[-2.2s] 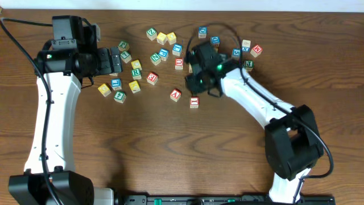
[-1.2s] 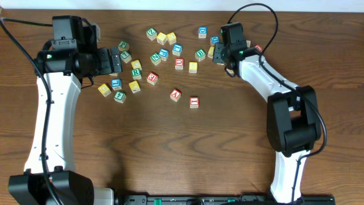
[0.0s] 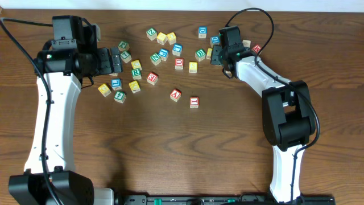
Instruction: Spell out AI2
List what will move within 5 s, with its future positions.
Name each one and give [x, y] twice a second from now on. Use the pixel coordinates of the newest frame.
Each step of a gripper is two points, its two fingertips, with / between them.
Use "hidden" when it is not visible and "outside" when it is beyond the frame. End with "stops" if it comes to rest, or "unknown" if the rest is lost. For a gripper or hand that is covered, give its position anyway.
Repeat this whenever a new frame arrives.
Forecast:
robot's right gripper: [214, 53]/[225, 55] [210, 53]/[222, 54] [215, 56]/[227, 56] [216, 57]/[227, 58] [218, 57]/[225, 58] [219, 56]/[224, 57] [218, 56]/[223, 55] [212, 93]/[217, 91] [207, 100]/[215, 95] [209, 88]/[211, 87] [205, 102]/[205, 102]

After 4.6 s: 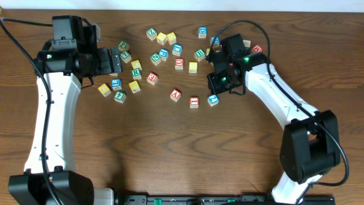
robot's right gripper: [210, 87]/[210, 87] [207, 103]/[207, 103] [211, 105]/[211, 105] [217, 105]/[217, 105] [222, 102]/[222, 102] [223, 104]/[223, 104] [198, 84]/[198, 84] [184, 99]/[184, 99] [184, 101]/[184, 101] [184, 104]/[184, 104] [190, 104]/[190, 104]

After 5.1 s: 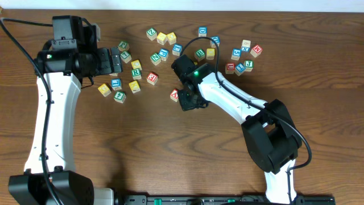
robot's right gripper: [191, 105]/[191, 105] [202, 103]/[202, 103] [207, 100]/[207, 100] [211, 89]/[211, 89] [212, 93]/[212, 93] [208, 93]/[208, 93] [197, 97]/[198, 97] [190, 99]/[195, 95] [192, 104]/[192, 104] [200, 105]/[200, 105] [205, 103]/[205, 103]

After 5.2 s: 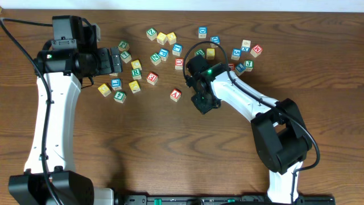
red letter A block: [175, 95] [175, 95] [175, 95] [178, 96] [182, 96] [187, 96] [191, 95] [193, 95] stops
robot's right gripper: [205, 106]/[205, 106] [173, 78]/[173, 78] [166, 90]/[166, 90] [170, 94]/[170, 94] [177, 96]/[177, 96] [187, 95]/[187, 95] [189, 97]/[189, 97] [187, 86]/[188, 86] [190, 81]/[190, 81] [192, 88]/[192, 88] [193, 89]/[193, 89]

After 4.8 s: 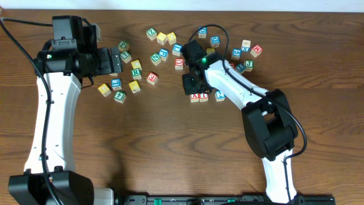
red letter A block: [195, 97] [195, 97] [195, 97] [195, 97] [195, 97] [195, 97] [193, 97] [190, 97] [188, 97] stops
red letter I block: [204, 96] [204, 96] [204, 96] [204, 96] [204, 96] [204, 96] [201, 97] [199, 97] [196, 97] stops
blue number 2 block: [220, 96] [220, 96] [220, 96] [220, 96] [217, 96] [214, 96] [210, 96] [207, 97] [204, 97] [202, 98] hidden
robot's right gripper: [193, 89]/[193, 89] [201, 79]/[201, 79] [231, 85]/[231, 85] [230, 97]/[230, 97] [223, 98]/[223, 98] [220, 95]/[220, 95] [215, 95]/[215, 95] [214, 98]/[214, 98] [208, 100]/[208, 100] [209, 102]/[209, 102] [207, 99]/[207, 99]

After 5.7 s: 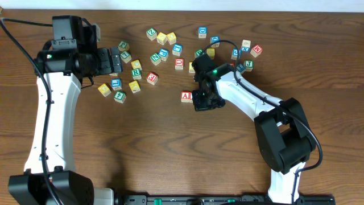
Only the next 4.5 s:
robot's right gripper: [201, 108]/[201, 108] [202, 106]/[202, 106] [201, 105]/[201, 105] [195, 92]/[195, 92] [168, 92]/[168, 92] [176, 94]/[176, 94] [177, 95]/[177, 95] [180, 97]/[180, 97] [179, 89]/[179, 89] [212, 87]/[212, 87]

